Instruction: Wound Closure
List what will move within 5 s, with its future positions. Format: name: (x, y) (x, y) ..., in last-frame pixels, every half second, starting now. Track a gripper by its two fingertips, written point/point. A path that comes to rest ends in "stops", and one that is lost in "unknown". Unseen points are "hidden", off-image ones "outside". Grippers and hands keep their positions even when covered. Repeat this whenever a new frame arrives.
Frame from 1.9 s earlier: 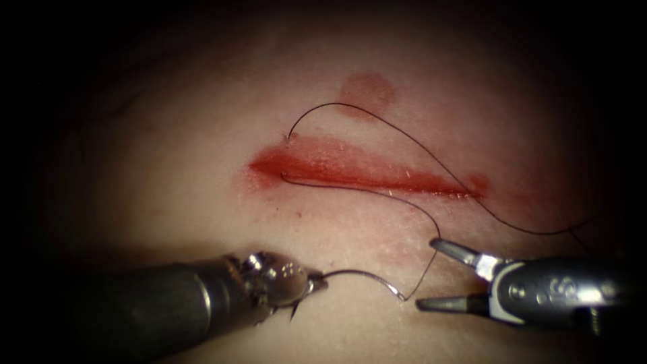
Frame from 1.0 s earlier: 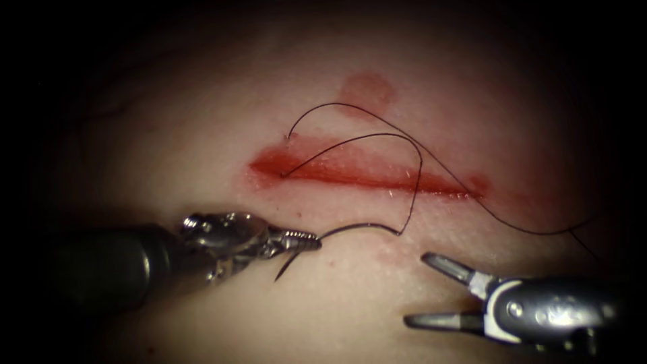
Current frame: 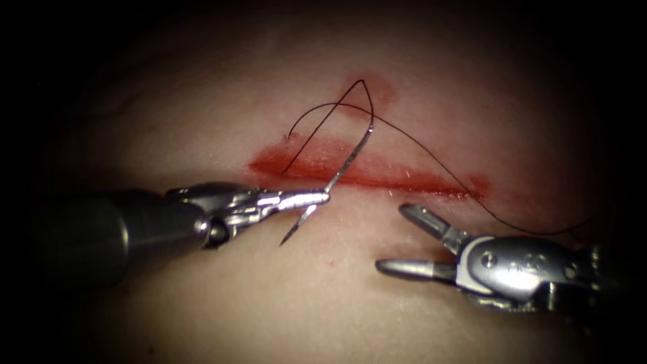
left gripper: (329, 194)/(329, 200) (331, 183)/(331, 189) (331, 180)/(331, 187) (335, 183)/(335, 189) (338, 185)/(338, 191) (336, 184)/(337, 192) (335, 185)/(336, 193) stops
right gripper: (400, 208)/(376, 266) (412, 143)/(387, 186) (396, 133)/(376, 170) (375, 133)/(354, 170) (362, 131)/(342, 170) (360, 128)/(339, 166) (369, 127)/(349, 164) (358, 136)/(339, 175) (350, 139)/(330, 175) (342, 141)/(322, 176) (337, 146)/(316, 179)

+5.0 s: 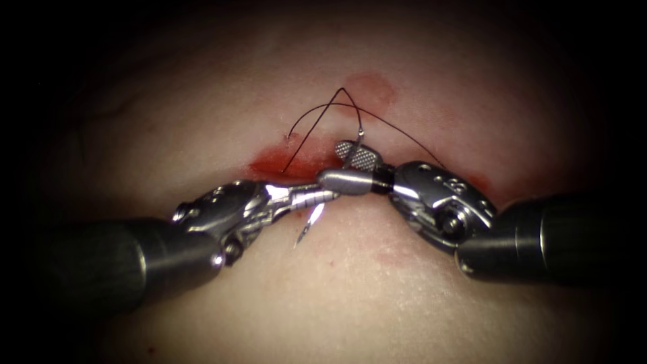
curved suture needle: (334, 188) (337, 188) (333, 171) (326, 156) (315, 149) (302, 143) (292, 139) (292, 142) (291, 142) (290, 145) (290, 152)
black suture thread: (406, 156) (409, 158) (404, 151) (393, 141) (384, 140) (376, 142) (370, 144) (370, 145) (369, 146) (369, 149) (367, 156)
left gripper: (338, 188)/(339, 197) (341, 186)/(342, 195) (298, 213)/(297, 240) (226, 209)/(224, 246) (229, 199)/(228, 233) (251, 190)/(254, 219) (269, 181)/(274, 203) (272, 172)/(272, 182) (270, 173)/(269, 180) (280, 176)/(279, 181) (284, 178)/(283, 183)
right gripper: (337, 146)/(316, 179) (331, 155)/(323, 170) (324, 141)/(320, 150) (317, 124)/(313, 133) (306, 118)/(303, 126) (295, 113)/(292, 122) (286, 110)/(283, 120) (286, 113)/(283, 124) (285, 113)/(282, 124) (284, 117)/(281, 128) (285, 126)/(282, 137)

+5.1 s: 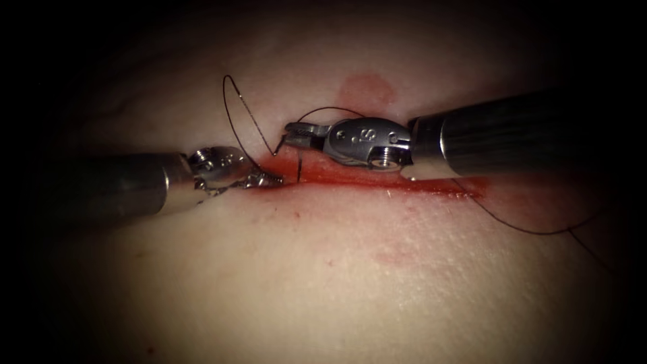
curved suture needle: (290, 154) (290, 154) (291, 154) (293, 158) (294, 160) (294, 161) (292, 186) (287, 158) (266, 154) (271, 161) (272, 163)
black suture thread: (367, 158) (367, 160) (367, 159) (369, 162) (369, 163) (369, 164) (366, 175) (364, 164) stops
right gripper: (285, 127)/(282, 139) (286, 129)/(284, 139) (287, 128)/(284, 139) (289, 131)/(286, 142) (288, 132)/(285, 143) (287, 134)/(284, 144) (287, 160)/(284, 173) (279, 131)/(277, 143) (257, 128)/(255, 140) (263, 139)/(260, 150) (264, 142)/(262, 153)

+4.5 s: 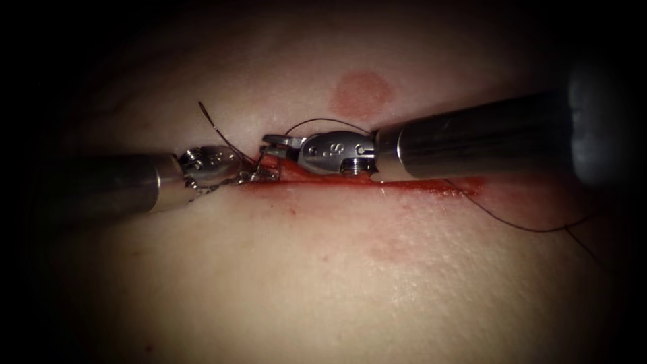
black suture thread: (361, 168) (362, 167) (363, 166) (363, 163) (361, 157) (361, 154) (361, 152) stops
left gripper: (277, 174)/(276, 180) (276, 175)/(275, 180) (275, 175)/(274, 181) (274, 176)/(273, 181) (273, 177)/(272, 182) (264, 185)/(264, 192) (253, 194)/(254, 205) (242, 204)/(244, 217) (247, 208)/(249, 220) (252, 212)/(254, 223) (258, 216)/(259, 226)
right gripper: (263, 139)/(260, 150) (264, 142)/(262, 153) (266, 146)/(264, 156) (266, 146)/(264, 156) (262, 143)/(260, 153) (261, 143)/(258, 152) (259, 144)/(256, 152) (258, 145)/(255, 152) (259, 147)/(256, 154) (260, 150)/(258, 156) (262, 153)/(260, 159)

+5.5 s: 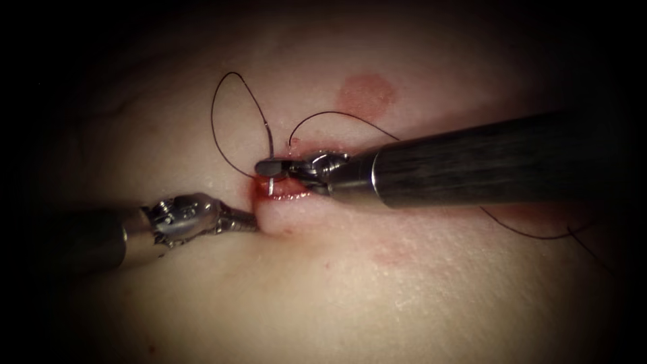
curved suture needle: (270, 177) (269, 188) (270, 196) (271, 195) (271, 192) (273, 189) (276, 190) (280, 190) (279, 204) (277, 217) (276, 205)
black suture thread: (362, 154) (361, 159) (363, 161) (363, 161) (364, 160) (364, 160) (366, 159) (368, 159) (365, 165) stops
right gripper: (257, 164)/(255, 169) (256, 178)/(254, 183) (256, 186)/(254, 191) (258, 182)/(252, 192) (261, 175)/(250, 190) (265, 168)/(251, 186) (269, 163)/(260, 175) (274, 158)/(270, 165) (272, 174)/(269, 180) (270, 190)/(268, 196) (267, 180)/(268, 186)

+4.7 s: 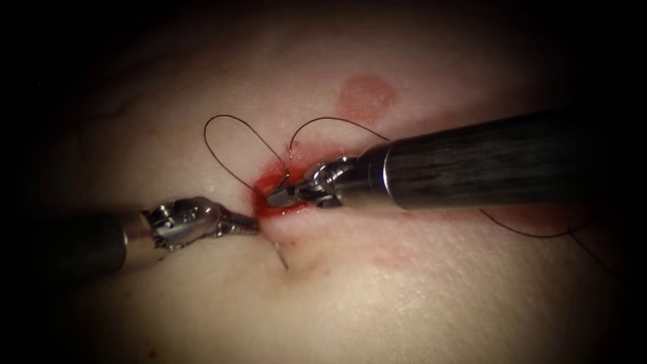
curved suture needle: (277, 222) (275, 193) (274, 164) (276, 170) (279, 177) (282, 183) (286, 187) (288, 189) (284, 179) (280, 176) (280, 175)
black suture thread: (362, 173) (363, 163) (364, 153) (366, 153) (369, 154) (370, 155) (371, 157) (370, 158) (368, 155) stops
left gripper: (259, 222)/(260, 232) (259, 218)/(260, 227) (260, 214)/(261, 223) (260, 216)/(261, 225) (261, 218)/(261, 227) (265, 220)/(264, 234) (276, 220)/(272, 248) (285, 221)/(281, 257) (290, 222)/(288, 251) (289, 219)/(286, 248) (292, 213)/(289, 240)
right gripper: (269, 196)/(268, 202) (266, 169)/(267, 175) (263, 142)/(267, 148) (266, 166)/(271, 171) (270, 191)/(275, 195) (284, 193)/(289, 202) (316, 164)/(317, 185) (344, 142)/(343, 172) (359, 148)/(357, 178) (358, 162)/(356, 191) (356, 164)/(355, 193)

